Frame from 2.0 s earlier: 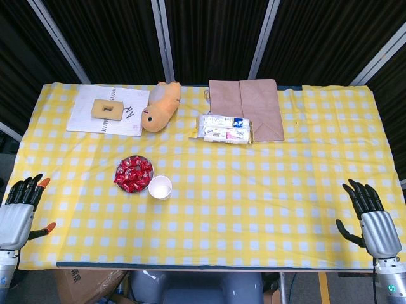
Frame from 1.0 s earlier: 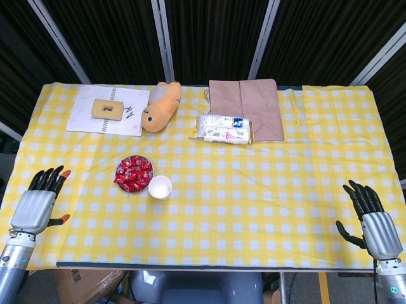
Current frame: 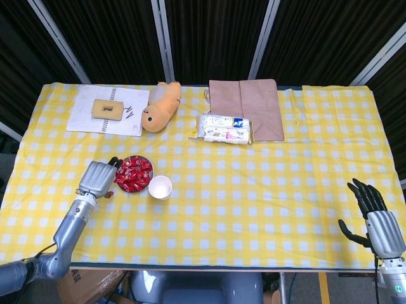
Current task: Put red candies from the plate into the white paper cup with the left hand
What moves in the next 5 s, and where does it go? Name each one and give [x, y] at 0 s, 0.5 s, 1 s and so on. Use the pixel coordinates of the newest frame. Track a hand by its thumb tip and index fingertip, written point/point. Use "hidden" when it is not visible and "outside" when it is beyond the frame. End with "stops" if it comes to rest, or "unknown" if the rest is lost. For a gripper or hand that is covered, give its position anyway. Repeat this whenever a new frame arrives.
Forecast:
red wrapped candy: [129, 180] [129, 180] [131, 177] [132, 176] [132, 175] [132, 175] [132, 175] [132, 174] [131, 174] [129, 172] [134, 169]
red wrapped candy: [145, 179] [145, 179] [146, 175] [146, 174] [149, 174] stops
left robot hand: [113, 193]/[122, 161] [122, 194]/[133, 165] [128, 191]/[136, 163] [128, 191]/[137, 162] [126, 190]/[134, 161] [127, 187]/[135, 160] [130, 183]/[136, 162] [131, 180]/[135, 166] [129, 179]/[133, 168] [126, 177]/[130, 166] [131, 175]/[136, 163]

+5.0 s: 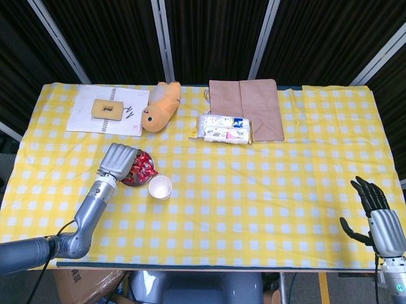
red wrapped candy: [134, 169] [151, 178] [160, 185] [164, 190] stops
red wrapped candy: [130, 182] hidden hidden hidden hidden [130, 182] [130, 182] [131, 181] [132, 177] [133, 174] [131, 172]
left robot hand: [131, 175]/[136, 163] [148, 183]/[154, 171] [156, 189]/[163, 177] [157, 188]/[163, 177] [140, 184]/[147, 165] [124, 184]/[130, 160] [125, 184]/[132, 162] [128, 184]/[135, 165] [131, 181]/[135, 170] [131, 178]/[135, 168] [128, 176]/[133, 165]

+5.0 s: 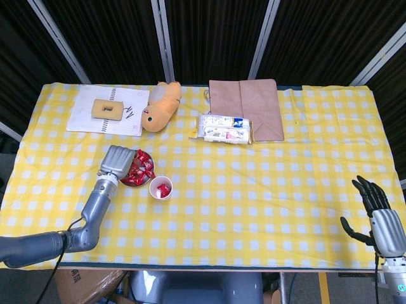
red wrapped candy: [131, 172] [137, 173] [150, 179] [162, 185] [164, 187] stops
left robot hand: [128, 176]/[133, 165] [134, 177]/[140, 166] [148, 184]/[154, 172] [158, 190]/[164, 179] [160, 191]/[166, 180] [158, 191]/[166, 178] [148, 186]/[157, 166] [137, 180]/[146, 158] [144, 180]/[152, 162] [148, 178]/[154, 167] [144, 176]/[151, 165]

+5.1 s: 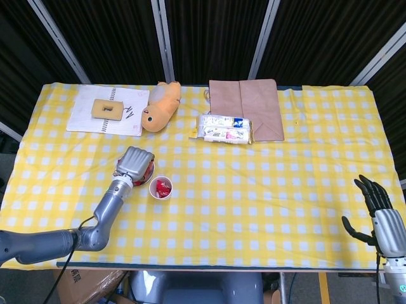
red wrapped candy: [147, 170] [153, 176] [160, 183] [164, 188] stops
left robot hand: [143, 175]/[150, 165] [150, 182]/[156, 170] [155, 186]/[162, 174] [155, 187]/[163, 173] [139, 183]/[151, 158] [126, 179]/[136, 153] [128, 180]/[138, 157] [134, 179]/[145, 159] [138, 179]/[149, 159] [138, 179]/[148, 160] [135, 179]/[145, 163]

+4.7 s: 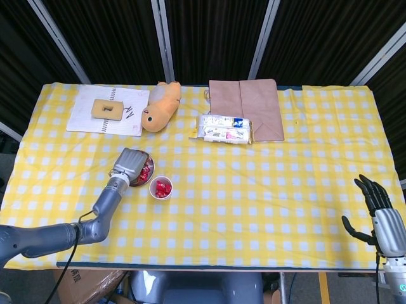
red wrapped candy: [145, 170] [143, 169] [142, 170] [140, 170] [139, 166] [139, 163] [155, 168] [162, 177] [167, 185] [166, 186] [164, 187]
left robot hand: [137, 179]/[147, 161] [134, 179]/[143, 163] [135, 178]/[142, 165] [134, 175]/[141, 163] [131, 172]/[139, 159] [131, 172]/[140, 156] [147, 174]/[155, 160] [153, 182]/[162, 169] [158, 190]/[167, 177] [157, 191]/[168, 177] [157, 191]/[169, 174]

